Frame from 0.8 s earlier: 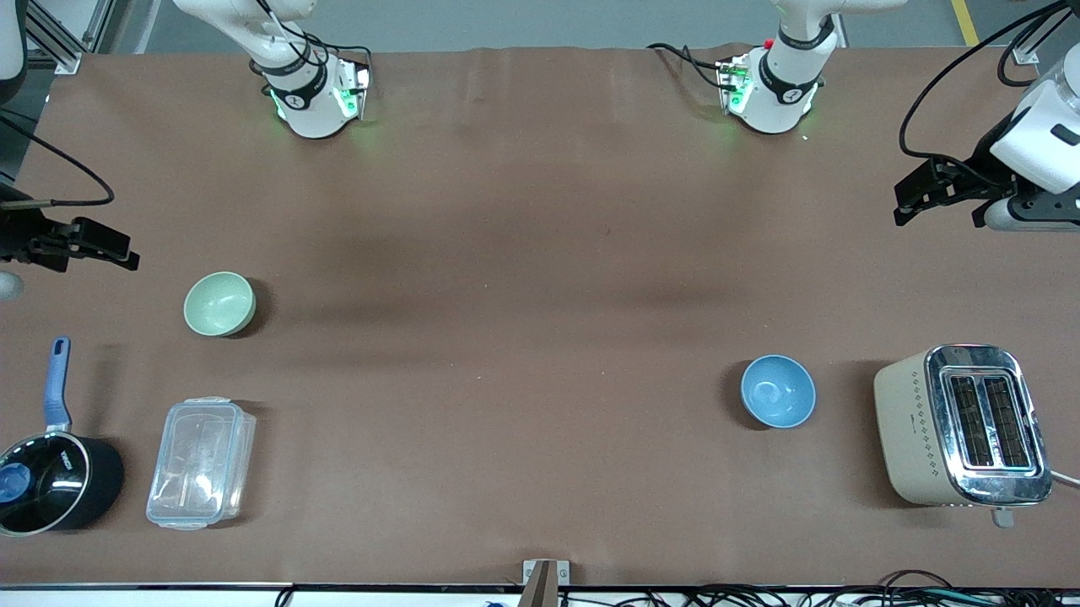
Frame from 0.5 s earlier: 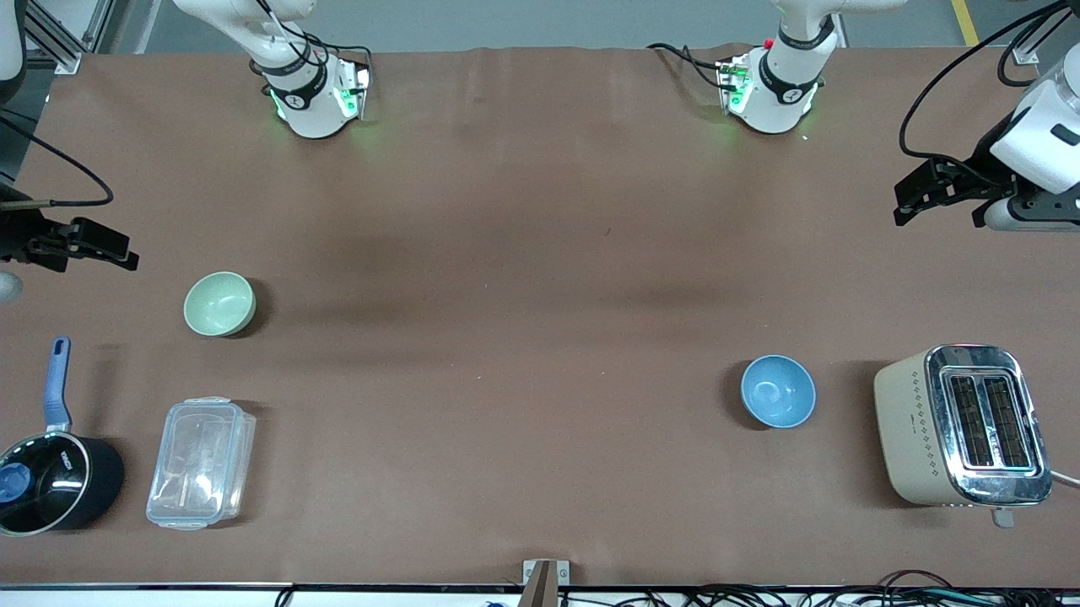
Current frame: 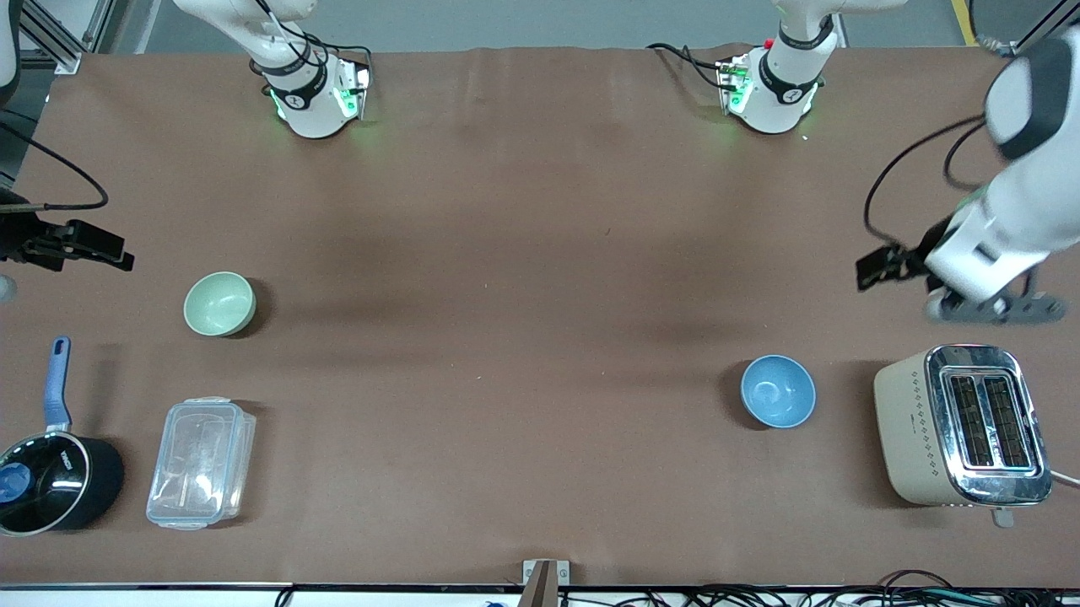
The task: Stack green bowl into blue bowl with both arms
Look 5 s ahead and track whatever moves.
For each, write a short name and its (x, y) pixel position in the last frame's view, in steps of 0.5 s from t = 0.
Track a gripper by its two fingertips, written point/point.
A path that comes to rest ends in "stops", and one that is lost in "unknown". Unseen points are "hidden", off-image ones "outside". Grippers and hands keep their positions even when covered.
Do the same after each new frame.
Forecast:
green bowl: (219, 303) (219, 303) (219, 303) (219, 303) (219, 303) (229, 302) (235, 299) (239, 297) (283, 305) (345, 313) (426, 309)
blue bowl: (778, 391) (778, 391) (778, 391) (774, 389) (740, 387) (666, 367) (573, 334) (521, 320) (504, 319) stops
robot's left gripper: (861, 288)/(924, 288) (804, 372)/(855, 372) (787, 386)/(828, 386) (792, 388)/(808, 388) (781, 395)/(784, 395) (691, 366)/(694, 366) (589, 323)/(592, 322) (556, 319)/(558, 318) (526, 317)/(531, 316) (541, 343)/(578, 335) (705, 355)/(761, 339)
robot's right gripper: (65, 265)/(129, 264) (38, 260)/(93, 266) (85, 289)/(120, 291) (148, 321)/(174, 319) (163, 321)/(188, 317) (186, 307)/(204, 302) (218, 299)/(219, 299) (210, 296)/(212, 295) (250, 301)/(252, 301) (309, 309)/(312, 309) (394, 304)/(397, 304)

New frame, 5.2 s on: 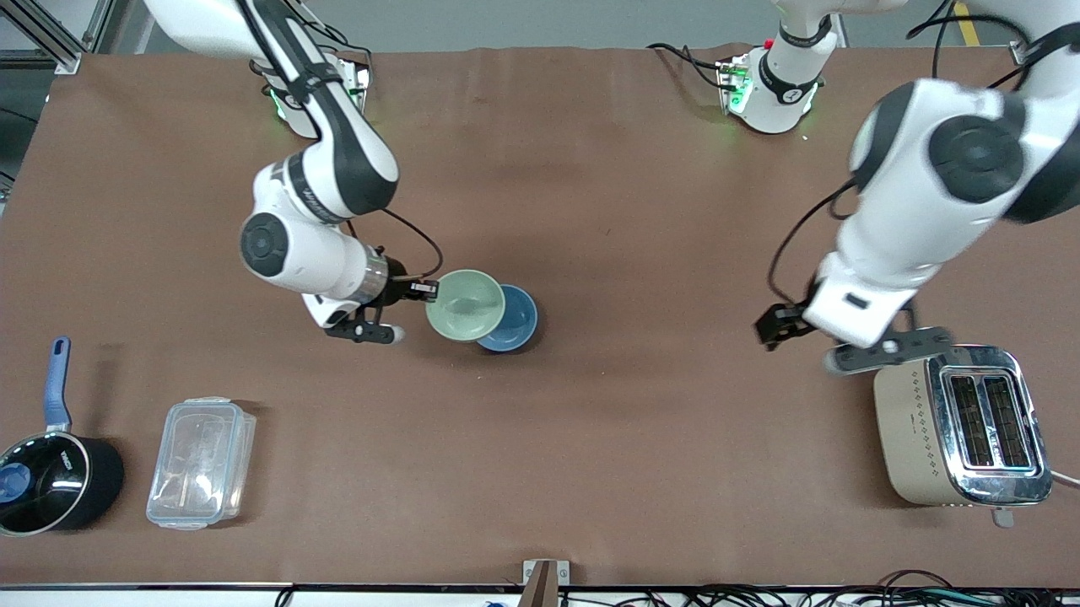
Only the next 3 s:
green bowl: (464, 305) (498, 302) (502, 312) stops
robot's left gripper: (766, 346)/(827, 334) (869, 294)/(941, 288) (882, 254)/(956, 254) (884, 241)/(958, 241) (875, 239)/(947, 240) (867, 236)/(940, 238) (869, 232)/(941, 234)
robot's right gripper: (429, 295)/(432, 296) (466, 293)/(469, 293) (473, 299)/(478, 300) (447, 316)/(466, 319) (341, 319)/(382, 327) (217, 303)/(265, 312) (62, 287)/(122, 289)

